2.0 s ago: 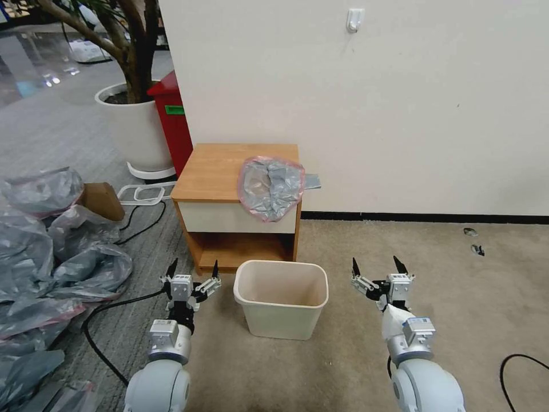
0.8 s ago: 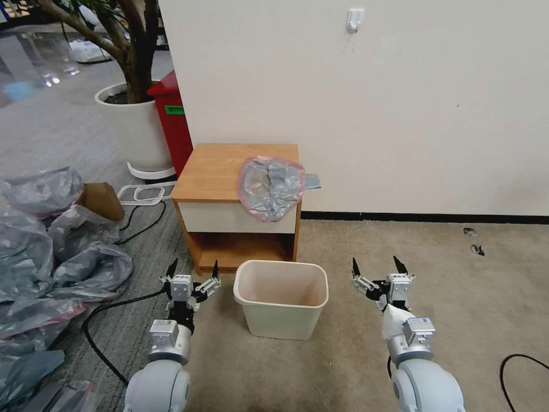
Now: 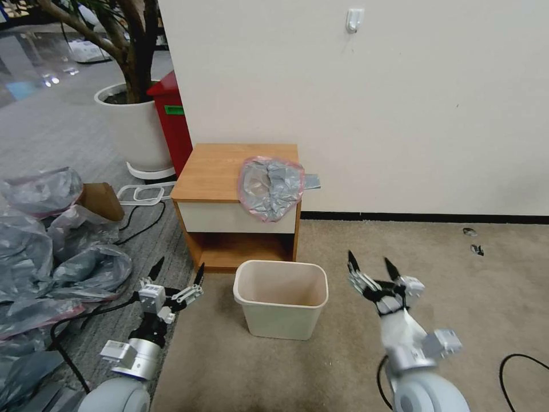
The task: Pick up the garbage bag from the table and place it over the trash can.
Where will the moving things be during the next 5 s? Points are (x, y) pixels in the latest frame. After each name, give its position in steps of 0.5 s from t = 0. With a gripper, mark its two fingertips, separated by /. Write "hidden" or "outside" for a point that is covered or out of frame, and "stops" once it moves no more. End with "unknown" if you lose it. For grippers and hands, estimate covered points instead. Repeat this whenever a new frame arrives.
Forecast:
gray garbage bag with pink drawstring: (273, 188) (273, 188) (273, 188) (273, 188) (273, 188) (271, 188) (261, 207) (248, 260) (252, 288) (250, 288) (256, 282)
robot's left gripper: (166, 260)/(205, 266) (161, 258)/(202, 264) (154, 265)/(196, 271) (151, 271)/(192, 277) (153, 274)/(193, 279) (152, 274)/(193, 279) (155, 275)/(196, 280) (147, 265)/(189, 268) (150, 266)/(191, 268) (169, 267)/(208, 275) (211, 266)/(242, 283)
robot's right gripper: (390, 262)/(354, 256) (343, 226)/(329, 209) (325, 200)/(312, 182) (319, 186)/(309, 167) (315, 181)/(310, 170) (311, 176)/(311, 176) (304, 188)/(304, 188) (293, 244)/(293, 244) (295, 265)/(295, 265) (305, 270)/(297, 265) (320, 269)/(294, 259)

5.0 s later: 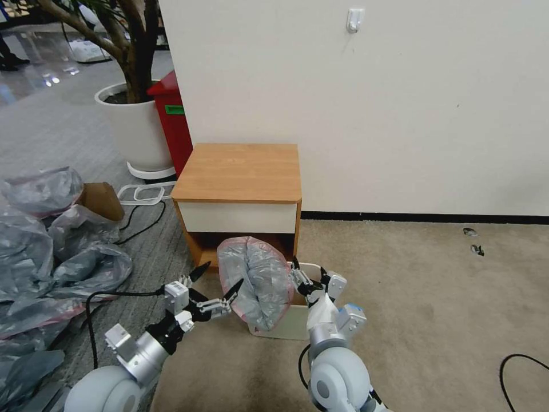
gray garbage bag with pink drawstring: (256, 282) (256, 282) (254, 283) (253, 284) (255, 285) (254, 285) (257, 281) (253, 278) (243, 281) (239, 283) (239, 286)
beige plastic trash can: (281, 299) (281, 299) (281, 299) (281, 299) (281, 299) (281, 299) (279, 299) (273, 297) (266, 292) (267, 294) (268, 297)
robot's left gripper: (211, 266)/(242, 283) (217, 249)/(247, 251) (221, 263)/(250, 260) (212, 271)/(242, 273) (222, 272)/(251, 275) (215, 275)/(245, 280) (233, 276)/(253, 280) (237, 279)/(242, 280) (227, 259)/(228, 259) (226, 264)/(228, 264) (226, 264)/(228, 265)
robot's right gripper: (320, 269)/(294, 259) (323, 269)/(293, 255) (344, 267)/(313, 251) (362, 265)/(332, 245) (373, 266)/(342, 247) (382, 266)/(351, 246) (385, 267)/(353, 246) (387, 266)/(355, 246) (350, 260)/(319, 245) (277, 280)/(244, 285) (286, 278)/(253, 283)

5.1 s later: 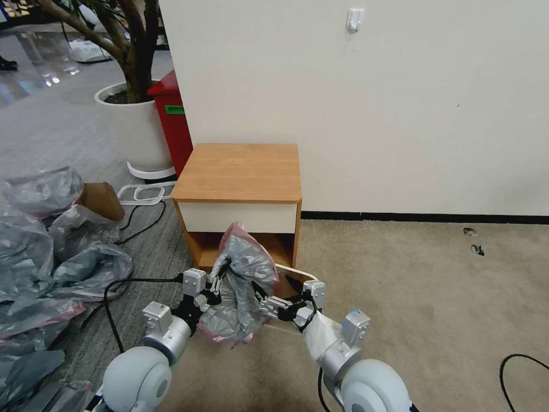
gray garbage bag with pink drawstring: (239, 287) (242, 287) (241, 288) (240, 287) (245, 284) (256, 282) (261, 279) (258, 272) (256, 265) (255, 254) (256, 259)
beige plastic trash can: (269, 298) (271, 297) (272, 297) (267, 297) (259, 294) (256, 288) (256, 282) (254, 273) (253, 266) (252, 255) (254, 260)
robot's left gripper: (226, 263)/(228, 264) (230, 264)/(232, 264) (229, 265)/(231, 265) (226, 264)/(227, 264) (220, 265)/(221, 265) (213, 263)/(214, 263) (215, 257)/(217, 257) (213, 252)/(215, 252) (209, 254)/(211, 253) (209, 257)/(210, 256) (208, 265)/(209, 264)
robot's right gripper: (287, 278)/(254, 283) (273, 279)/(244, 283) (265, 277)/(254, 279) (261, 276)/(261, 276) (275, 267)/(275, 267) (305, 260)/(305, 260) (316, 267)/(316, 267) (319, 277)/(314, 278) (366, 270)/(341, 268) (349, 280)/(342, 258) (318, 267)/(313, 252)

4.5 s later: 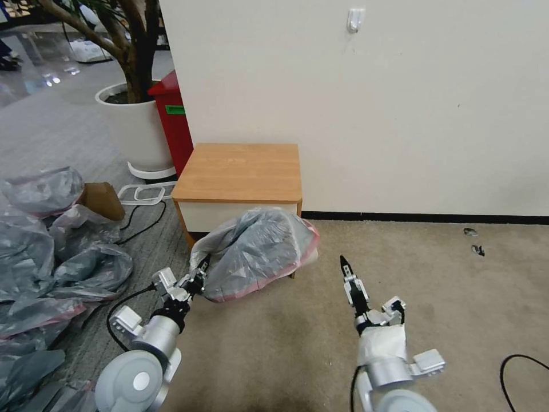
gray garbage bag with pink drawstring: (255, 254) (256, 259) (258, 264) (258, 264) (257, 262) (257, 260) (259, 261) (258, 263) (260, 267) (264, 271) (267, 273)
beige plastic trash can: (252, 255) (254, 260) (255, 265) (255, 264) (255, 262) (255, 260) (258, 261) (258, 263) (260, 267) (263, 271) (266, 273)
robot's left gripper: (209, 257)/(210, 256) (208, 265)/(209, 264) (214, 268)/(215, 268) (213, 269)/(214, 268) (208, 266)/(209, 265) (211, 261)/(212, 260) (218, 262)/(219, 261) (213, 267)/(214, 266) (216, 268)/(216, 267) (220, 272)/(221, 272) (224, 274)/(224, 273)
robot's right gripper: (349, 280)/(342, 258) (318, 267)/(313, 252) (307, 260)/(300, 248) (304, 253)/(302, 250) (303, 252)/(303, 252) (305, 259)/(305, 259) (316, 269)/(316, 269) (334, 261)/(326, 256) (331, 266)/(313, 263) (327, 257)/(312, 254) (325, 250)/(320, 248)

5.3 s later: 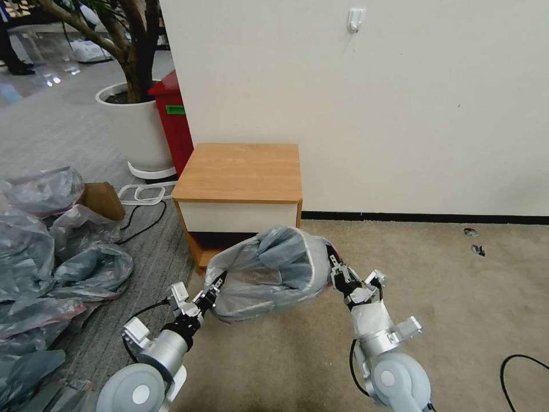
gray garbage bag with pink drawstring: (269, 274) (272, 274) (270, 278) (262, 288) (253, 297) (255, 302) (265, 308) (280, 320) (294, 329) (284, 322) (274, 319)
beige plastic trash can: (268, 275) (271, 275) (269, 280) (261, 289) (253, 298) (255, 302) (265, 308) (280, 321) (294, 330) (284, 323) (274, 320)
robot's left gripper: (225, 275)/(226, 274) (229, 273)/(230, 273) (231, 273)/(232, 272) (212, 270)/(213, 269) (208, 283)/(210, 283) (208, 281)/(209, 281) (219, 286)/(220, 286) (234, 293)/(236, 293) (249, 300)/(250, 300) (236, 294)/(238, 295) (225, 298)/(227, 298)
robot's right gripper: (327, 247)/(327, 247) (333, 251)/(333, 251) (336, 254)/(336, 254) (344, 262)/(329, 259) (341, 219)/(304, 243) (297, 266)/(288, 281) (285, 305)/(285, 305) (279, 310)/(279, 310) (276, 311)/(276, 311) (275, 311)/(275, 311) (287, 299)/(287, 299)

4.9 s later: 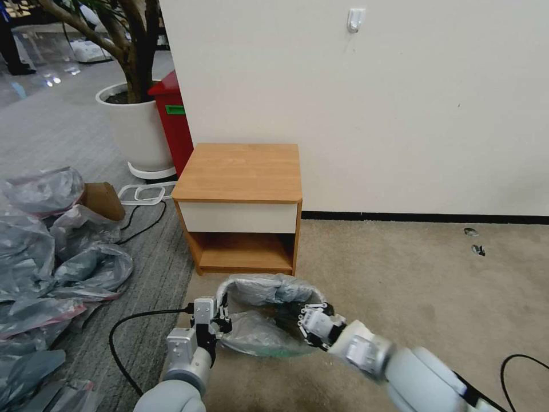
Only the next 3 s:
gray garbage bag with pink drawstring: (272, 316) (279, 329) (284, 337) (286, 335) (289, 332) stops
beige plastic trash can: (272, 316) (279, 330) (284, 338) (286, 336) stops
robot's left gripper: (225, 294)/(226, 294) (238, 312)/(239, 312) (238, 324)/(239, 323) (232, 322)/(246, 321) (221, 300)/(253, 298) (175, 272)/(213, 275) (174, 272)/(213, 275)
robot's right gripper: (284, 304)/(284, 305) (307, 254)/(296, 262) (333, 250)/(299, 261) (332, 250)/(293, 265) (348, 259)/(309, 264) (374, 276)/(333, 278) (373, 276)/(333, 278)

